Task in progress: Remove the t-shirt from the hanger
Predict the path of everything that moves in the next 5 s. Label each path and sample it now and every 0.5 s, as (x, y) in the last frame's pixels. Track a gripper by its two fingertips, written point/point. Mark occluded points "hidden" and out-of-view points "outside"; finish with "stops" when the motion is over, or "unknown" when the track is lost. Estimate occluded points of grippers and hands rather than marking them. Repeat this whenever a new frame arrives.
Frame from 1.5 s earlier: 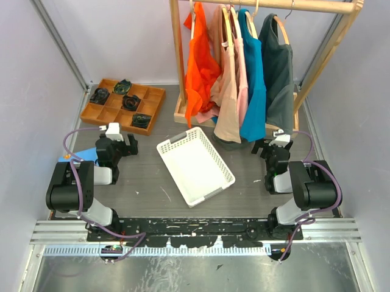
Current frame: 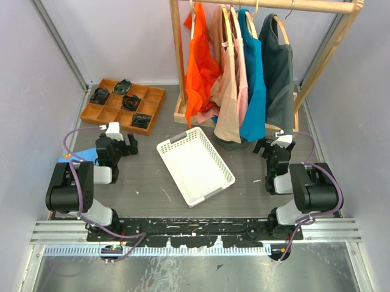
orange hanger with wavy bar: (282, 32) (281, 32) (281, 32) (281, 32) (281, 32) (281, 32) (281, 32) (281, 32) (284, 33) (288, 35) (292, 31)
robot's left gripper: (118, 140)/(135, 140) (111, 120)/(128, 115) (113, 87)/(126, 76) (122, 70)/(128, 55) (111, 66)/(127, 53) (123, 92)/(139, 83) (119, 103)/(136, 93) (119, 104)/(137, 96) (119, 105)/(137, 95) (119, 98)/(136, 88) (122, 94)/(139, 85)
robot's right gripper: (261, 140)/(280, 143) (280, 128)/(299, 140) (305, 88)/(326, 105) (315, 55)/(341, 71) (296, 42)/(322, 53) (278, 46)/(300, 56) (277, 46)/(292, 53) (279, 46)/(291, 51) (283, 48)/(287, 50) (285, 46)/(288, 48) (288, 39)/(291, 40)

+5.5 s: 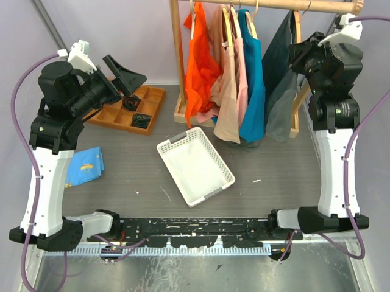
dark grey t-shirt: (277, 86) (278, 104) (279, 122) (280, 139) (279, 140) (274, 140) (267, 147) (260, 153) (256, 158) (257, 159) (257, 161)
orange hanger with wavy bar: (297, 38) (301, 62) (303, 80) (305, 96) (300, 103) (292, 108) (278, 109) (264, 110) (256, 111) (255, 113) (254, 114)
robot's left gripper: (128, 85)/(145, 77) (144, 73)/(161, 67) (159, 75)/(177, 69) (192, 85)/(211, 88) (207, 94)/(227, 98) (203, 94)/(223, 98) (181, 87)/(202, 90) (207, 83)/(230, 89) (207, 91)/(231, 99) (215, 94)/(240, 101) (219, 92)/(241, 98)
robot's right gripper: (292, 46)/(295, 48) (297, 67)/(301, 68) (297, 93)/(301, 94) (303, 114)/(306, 114) (300, 127)/(304, 126) (301, 140)/(304, 137) (281, 126)/(284, 124) (268, 123)/(271, 121) (268, 125)/(270, 124) (266, 127)/(269, 126) (265, 129)/(268, 128)

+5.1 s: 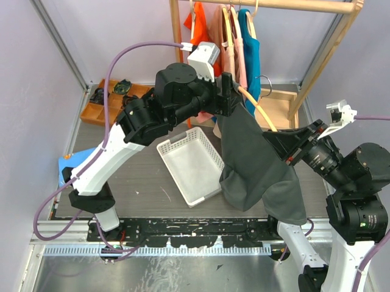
dark grey t-shirt: (257, 161) (258, 162) (258, 163) (257, 165) (257, 165) (257, 165) (256, 163) (253, 160) (248, 159) (245, 159) (243, 155)
orange hanger with wavy bar: (253, 114) (253, 116) (253, 116) (252, 116) (250, 116) (247, 118) (245, 116) (240, 110) (233, 106) (228, 105) (222, 102)
robot's left gripper: (221, 90)/(241, 96) (234, 95)/(240, 97) (247, 107)/(247, 107) (243, 114)/(262, 126) (234, 98)/(258, 115) (246, 96)/(265, 111) (254, 103)/(254, 103) (247, 92)/(247, 92) (238, 87)/(238, 87) (233, 85)/(233, 85) (229, 85)/(229, 85)
robot's right gripper: (265, 130)/(268, 129) (265, 131)/(267, 130) (264, 130)/(267, 129) (263, 129)/(266, 128) (261, 130)/(264, 130) (259, 132)/(261, 131) (258, 131)/(260, 130) (255, 137)/(266, 132) (260, 160)/(272, 154) (267, 170)/(270, 169) (267, 174)/(272, 172)

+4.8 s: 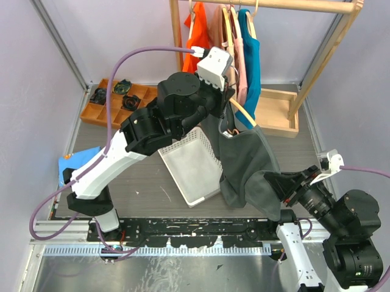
dark grey t-shirt: (244, 159) (241, 144) (238, 143) (238, 144) (238, 145) (235, 144) (232, 142) (229, 141) (225, 140) (220, 141) (215, 142)
orange hanger with wavy bar: (226, 106) (213, 94) (213, 95) (213, 94) (214, 96) (214, 97) (212, 96) (214, 94) (220, 95) (224, 104) (226, 114)
robot's left gripper: (231, 87)/(231, 87) (215, 69)/(215, 69) (211, 66)/(211, 66) (210, 66)/(210, 66) (212, 69)/(212, 69) (209, 68)/(209, 68) (202, 64)/(202, 64) (201, 62)/(201, 62) (201, 58)/(201, 58) (206, 61)/(206, 61) (213, 82)/(213, 82)
robot's right gripper: (267, 171)/(270, 171) (267, 179)/(271, 178) (265, 185)/(265, 185) (266, 176)/(275, 174) (272, 169)/(282, 166) (277, 166)/(277, 166) (271, 169)/(271, 169) (269, 172)/(269, 172) (267, 174)/(267, 174) (270, 162)/(277, 161) (285, 150)/(299, 148)

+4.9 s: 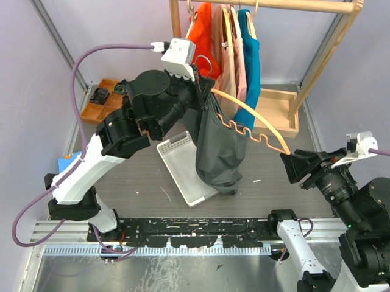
dark grey t-shirt: (216, 141) (213, 148) (214, 151) (216, 153) (218, 153) stops
orange hanger with wavy bar: (228, 112) (219, 122) (223, 128) (232, 131) (238, 131) (242, 129) (244, 129) (245, 130) (246, 133) (244, 132) (243, 132)
robot's left gripper: (212, 80)/(212, 80) (213, 89)/(213, 89) (218, 95)/(218, 95) (230, 100)/(230, 100) (237, 95)/(237, 95) (239, 95)/(239, 95) (242, 98)/(242, 98) (243, 98)/(243, 98) (234, 96)/(243, 100) (205, 101)/(224, 109) (212, 111)/(231, 118)
robot's right gripper: (283, 149)/(296, 147) (286, 147)/(300, 145) (268, 135)/(281, 129) (260, 136)/(271, 130) (261, 136)/(271, 133) (263, 137)/(272, 134) (264, 138)/(272, 136) (263, 140)/(267, 138) (263, 140)/(265, 139) (262, 138)/(265, 137) (261, 137)/(263, 136)

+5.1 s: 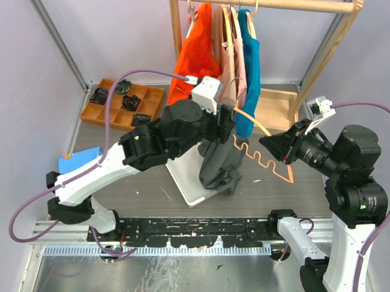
dark grey t-shirt: (220, 151) (220, 151) (219, 151) (218, 151) (211, 149) (207, 144) (206, 137) (205, 129) (205, 121) (200, 111) (191, 106)
orange hanger with wavy bar: (243, 131) (243, 131) (243, 130) (242, 130) (249, 134) (256, 130) (262, 127) (267, 126) (272, 124) stops
robot's left gripper: (217, 114)/(235, 121) (222, 117)/(237, 123) (225, 116)/(231, 118) (227, 113)/(227, 113) (194, 102)/(194, 102) (181, 102)/(181, 102) (172, 100)/(172, 100) (184, 100)/(184, 100) (193, 63)/(193, 63) (188, 37)/(188, 37) (180, 26)/(180, 26)
robot's right gripper: (261, 137)/(263, 136) (261, 136)/(263, 135) (261, 136)/(263, 135) (262, 135)/(264, 134) (266, 139)/(268, 138) (276, 139)/(278, 138) (284, 138)/(287, 137) (293, 138)/(296, 137) stops

